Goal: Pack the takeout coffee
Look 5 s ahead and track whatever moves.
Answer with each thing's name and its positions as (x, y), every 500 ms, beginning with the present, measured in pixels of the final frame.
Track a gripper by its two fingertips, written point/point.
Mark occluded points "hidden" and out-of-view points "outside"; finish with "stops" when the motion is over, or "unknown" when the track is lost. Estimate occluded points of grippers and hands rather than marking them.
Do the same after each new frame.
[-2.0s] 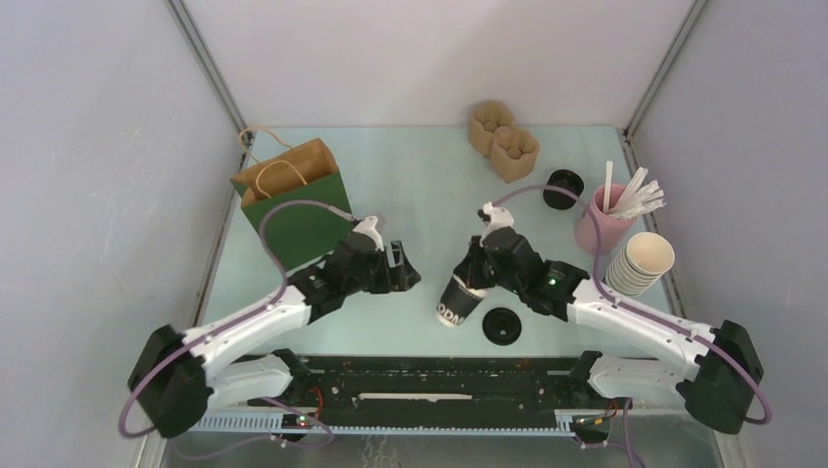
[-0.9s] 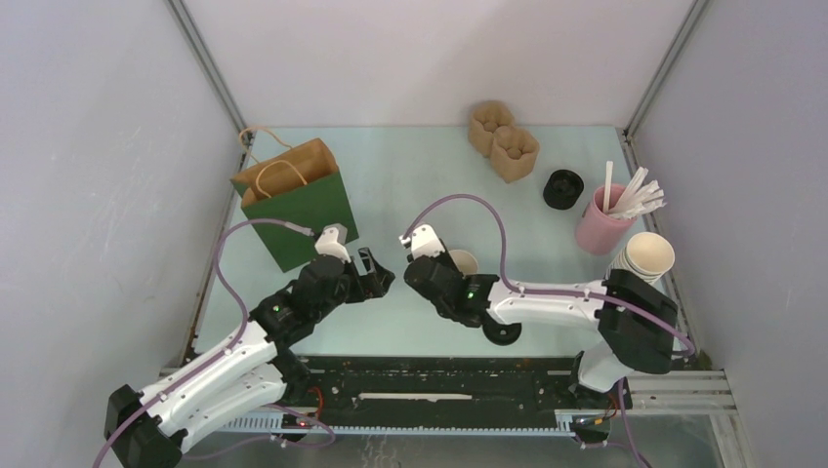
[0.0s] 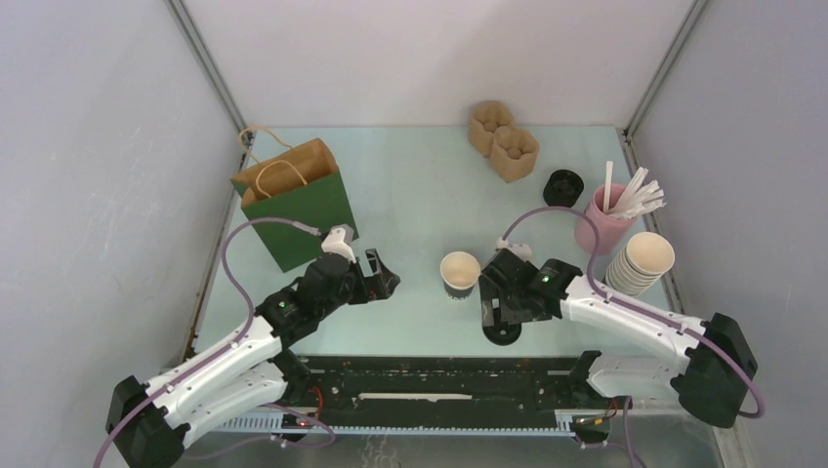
black plastic cup lid: (502, 326) (502, 326) (502, 326) (503, 326) (508, 320) (469, 263) (457, 266) stops
robot's right gripper: (489, 321)/(527, 317) (485, 324)/(518, 320) (485, 320)/(520, 317) (489, 322)/(521, 319) (496, 314)/(524, 312) (456, 257)/(485, 250) (444, 262)/(471, 251) stops

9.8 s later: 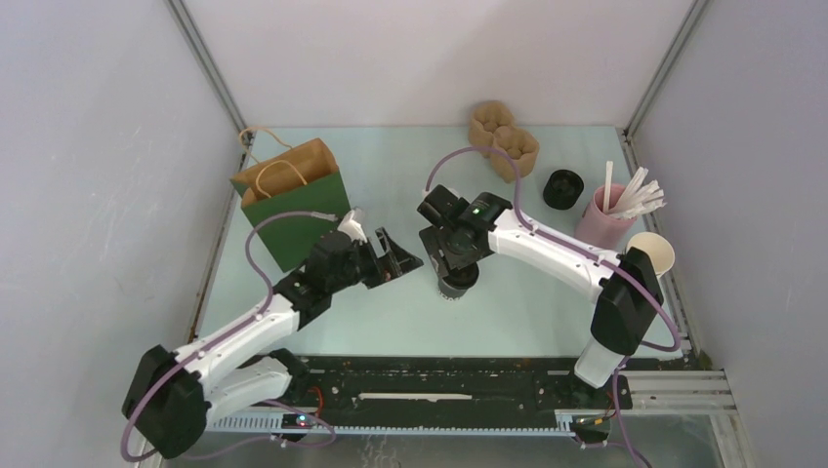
robot's left gripper: (399, 271)/(420, 262) (405, 260)/(415, 248) (411, 271)/(426, 256) (435, 279)/(450, 272) (436, 278)/(449, 274) (438, 275)/(452, 271) (438, 275)/(452, 271) (438, 274)/(451, 270) (428, 281)/(448, 274) (418, 272)/(438, 265) (418, 266)/(430, 260)
robot's right gripper: (445, 272)/(475, 258) (448, 275)/(474, 261) (444, 284)/(462, 261) (443, 285)/(460, 261) (444, 285)/(465, 258) (454, 268)/(481, 249) (480, 278)/(490, 281) (472, 273)/(476, 276) (471, 271)/(475, 274) stops

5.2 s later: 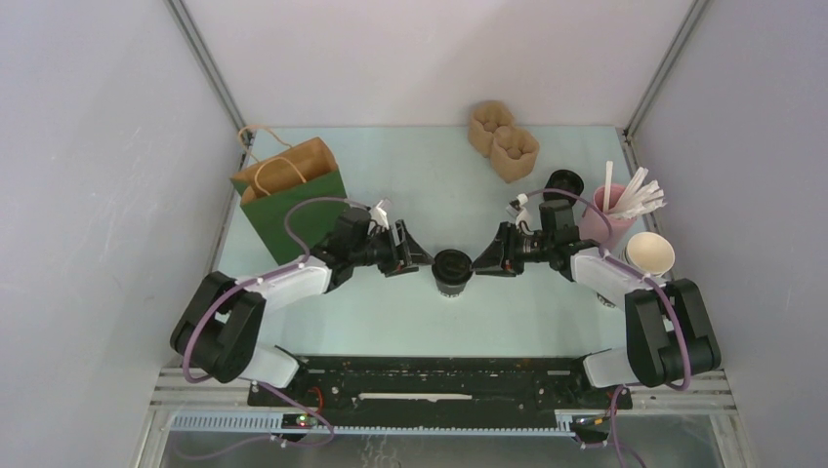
robot's left gripper: (419, 267)/(433, 260) (423, 267)/(435, 262) (428, 261)/(436, 258) (431, 258)/(437, 255) (433, 255)/(439, 253) (435, 252)/(440, 251) (436, 253)/(440, 251) (427, 255)/(435, 253) (420, 271)/(433, 268) stops
robot's right gripper: (470, 266)/(475, 270) (470, 268)/(475, 272) (468, 271)/(473, 275) (468, 271)/(472, 276) (468, 269)/(472, 274) (469, 264)/(473, 269) (470, 267)/(472, 271) (470, 261)/(475, 265) (467, 247)/(475, 252) (468, 246)/(477, 251) (476, 241)/(486, 247)

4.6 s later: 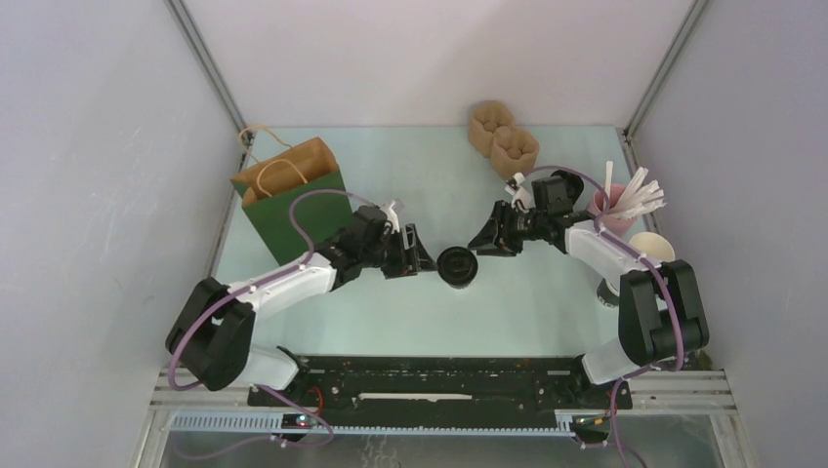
black paper coffee cup: (457, 266) (457, 264) (458, 263) (458, 264) (457, 264) (458, 264) (459, 263) (492, 246) (518, 234) (526, 231) (528, 231)
black plastic cup lid: (457, 265) (458, 260) (459, 256) (458, 256) (458, 256) (459, 257) (460, 255) (493, 238) (519, 225) (527, 223) (528, 225)
robot's left gripper: (418, 272)/(436, 267) (414, 273)/(436, 269) (388, 264)/(415, 262) (338, 266)/(367, 265) (344, 285)/(373, 284) (338, 272)/(371, 273) (336, 263)/(370, 266) (336, 260)/(371, 263) stops
robot's right gripper: (468, 246)/(477, 252) (478, 239)/(491, 247) (479, 245)/(502, 250) (463, 275)/(496, 263) (449, 273)/(483, 258) (445, 257)/(476, 245) (448, 256)/(476, 245) (472, 238)/(500, 232) (522, 216)/(550, 219) (518, 218)/(554, 220) (514, 206)/(551, 206)

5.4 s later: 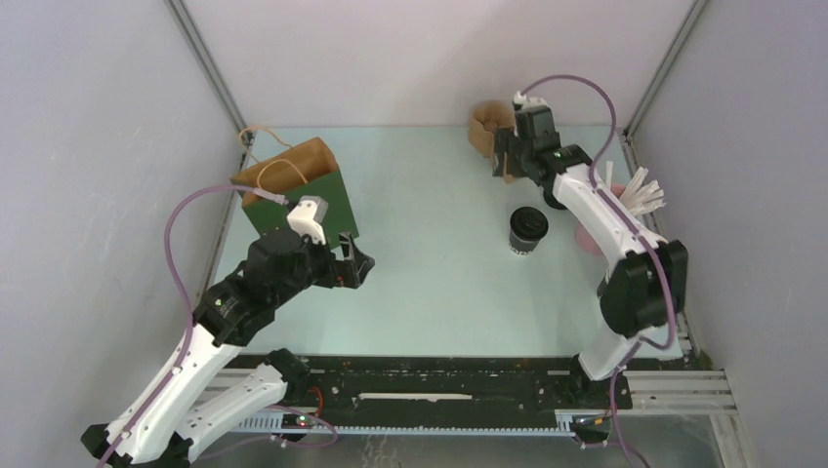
robot's left gripper: (337, 255)/(372, 260) (343, 253)/(378, 257) (353, 252)/(387, 256) (355, 252)/(389, 256) stops
robot's right gripper: (500, 166)/(530, 165) (488, 142)/(505, 140) (496, 146)/(507, 145) (499, 146)/(505, 145) (500, 145)/(505, 145) (503, 145)/(507, 144) (496, 148)/(496, 147) (505, 138)/(512, 135) (499, 148)/(520, 145) (498, 149)/(514, 148) (498, 150)/(509, 149)

